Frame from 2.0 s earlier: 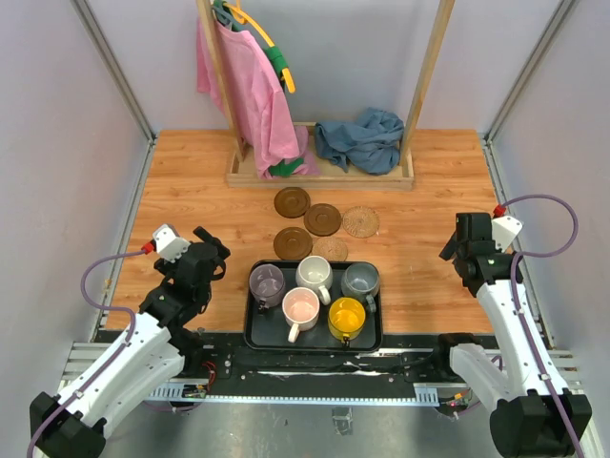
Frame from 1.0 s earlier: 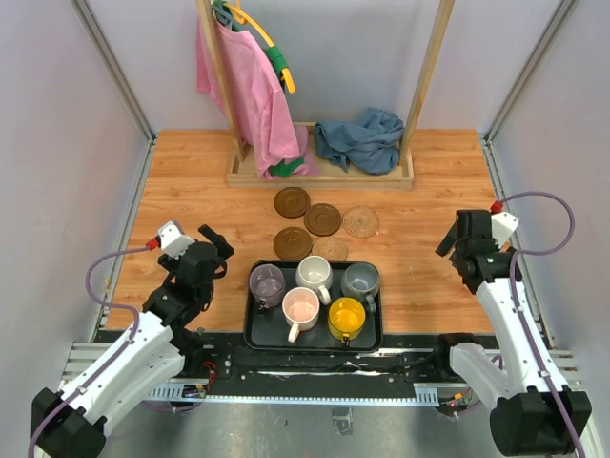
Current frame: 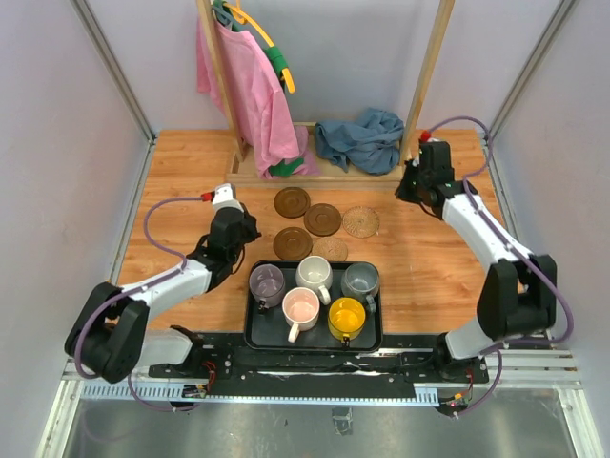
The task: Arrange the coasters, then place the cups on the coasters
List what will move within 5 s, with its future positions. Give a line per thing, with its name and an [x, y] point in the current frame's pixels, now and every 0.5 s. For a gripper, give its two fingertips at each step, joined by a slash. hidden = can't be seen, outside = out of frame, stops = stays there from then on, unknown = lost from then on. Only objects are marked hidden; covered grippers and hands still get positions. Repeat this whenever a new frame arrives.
dark brown wooden coaster: [293, 243] [293, 243] [293, 243] [293, 243] [293, 243] [289, 240] [270, 232] [251, 227] stops
dark brown wooden coaster: [322, 219] [322, 219] [322, 219] [322, 219] [323, 219] [329, 215] [358, 203] [393, 205] [403, 211] stops
light woven coaster: [360, 221] [360, 221] [360, 221] [360, 221] [361, 221] [366, 222] [389, 229] [399, 237] [401, 244] stops
robot's left gripper: [254, 218]/[254, 218] [285, 222]/[286, 222] [293, 230]/[294, 230] [293, 241]/[293, 241] [295, 238]/[295, 238] [285, 234]/[285, 234] [265, 229]/[265, 229] [245, 223]/[245, 223] [243, 206]/[243, 206] [244, 208]/[244, 208] [244, 226]/[248, 225]
robot's right gripper: [395, 192]/[395, 193] [337, 193]/[337, 192] [328, 208]/[329, 208] [327, 215]/[327, 215] [327, 218]/[327, 218] [329, 210]/[329, 210] [355, 199]/[356, 199] [397, 204]/[397, 204] [410, 213]/[411, 213] [417, 201]/[418, 202] [404, 240]/[406, 240]

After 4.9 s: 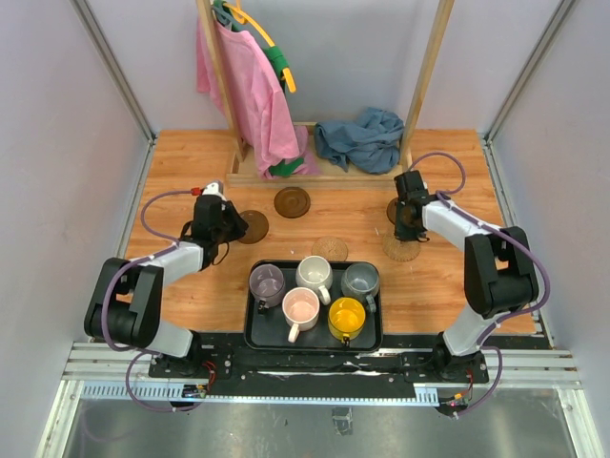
light woven coaster: [401, 244] [399, 239] [377, 229] [364, 211] stops
light woven coaster: [330, 251] [330, 251] [330, 251] [330, 251] [330, 251] [330, 251] [330, 251] [321, 240] [325, 219] [329, 207] [329, 206]
robot's left gripper: [243, 226]/[247, 224] [245, 235]/[249, 233] [246, 230]/[249, 229] [244, 222]/[247, 221] [242, 208]/[245, 206] [240, 203]/[240, 203] [239, 215]/[240, 214] [239, 216]/[240, 216] [241, 220]/[242, 220] [243, 225]/[243, 225] [243, 218]/[243, 218]
robot's right gripper: [403, 239]/[404, 239] [401, 235]/[403, 235] [378, 226]/[379, 226] [367, 208]/[368, 208] [365, 203]/[368, 202] [352, 212]/[352, 212] [330, 243]/[331, 243] [321, 240]/[321, 240] [325, 215]/[326, 215] [329, 206]/[330, 206] [319, 201]/[320, 200]

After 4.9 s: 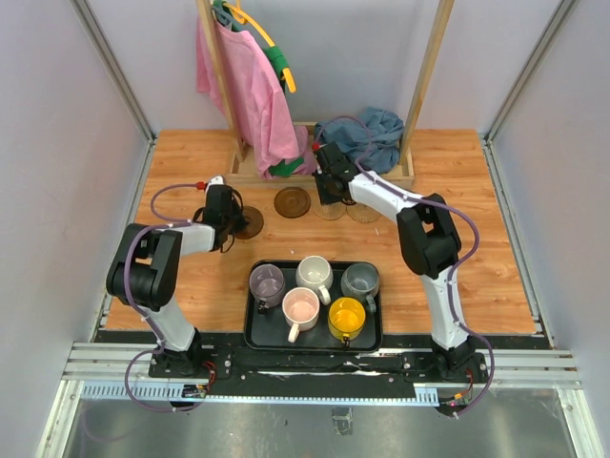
dark brown wooden coaster: [292, 202] [292, 202] [292, 202] [286, 208] [283, 212] stops
robot's left gripper: [243, 219]/[243, 219] [246, 208]/[246, 208] [247, 209]/[247, 208] [248, 211]/[248, 211] [248, 211]/[248, 211] [248, 211]/[248, 211] [243, 202]/[244, 202] [241, 198]/[241, 198] [240, 216]/[240, 215] [235, 221]/[235, 220] [234, 222]/[234, 222]
robot's right gripper: [324, 202]/[324, 201] [298, 198]/[299, 198] [289, 204]/[290, 203] [284, 210]/[285, 210] [278, 217]/[279, 216] [282, 217]/[283, 217] [288, 208]/[289, 208] [312, 209]/[313, 208] [323, 200]/[324, 200] [331, 200]/[332, 199] [330, 206]/[330, 206]

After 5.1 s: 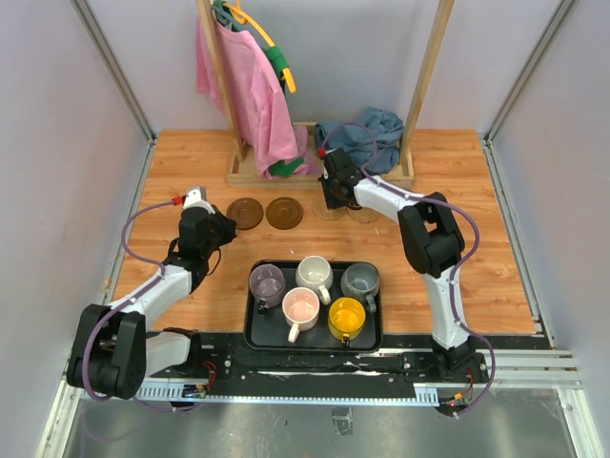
robot's right gripper: [329, 207]/[330, 206] [324, 212]/[324, 212] [325, 214]/[325, 214] [327, 208]/[328, 208] [340, 194]/[341, 194] [367, 209]/[368, 209] [366, 208]/[367, 208] [365, 211]/[365, 211] [365, 213]/[366, 213] [365, 217]/[366, 217] [368, 218]/[368, 218]

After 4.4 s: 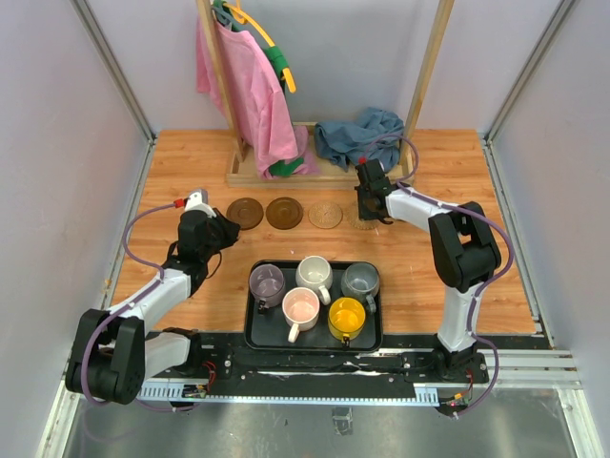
robot's right gripper: [365, 218]/[366, 217] [367, 218]/[368, 218] [373, 200]/[374, 200] [401, 199]/[402, 199] [403, 206]/[404, 206] [404, 212]/[405, 212] [406, 217]/[406, 218] [409, 219]/[410, 219] [408, 216]/[409, 216] [407, 211]/[407, 211] [406, 209]/[406, 209]

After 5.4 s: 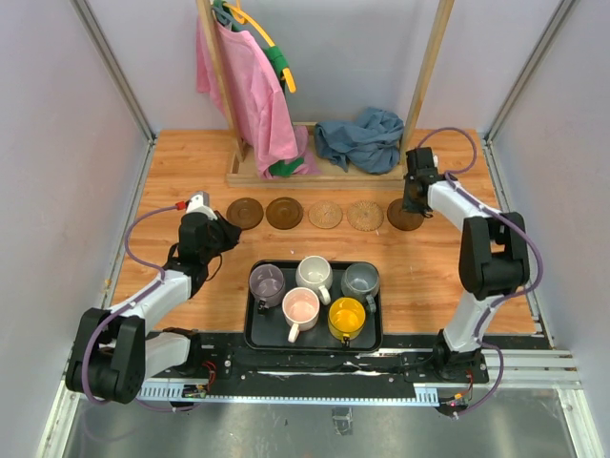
robot's left gripper: [239, 229]/[240, 228] [239, 227]/[240, 226] [230, 217]/[238, 215] [214, 210]/[228, 204] [212, 204]/[223, 199] [213, 203]/[223, 197] [214, 211]/[225, 206] [217, 218]/[229, 213] stops
robot's right gripper: [411, 210]/[413, 210] [416, 188]/[451, 194] [441, 194]/[477, 208] [456, 185]/[489, 203] [463, 174]/[496, 191] [450, 179]/[482, 191] [429, 188]/[460, 196] [414, 197]/[442, 204] [404, 186]/[432, 194] [395, 191]/[422, 198] [396, 192]/[422, 199]

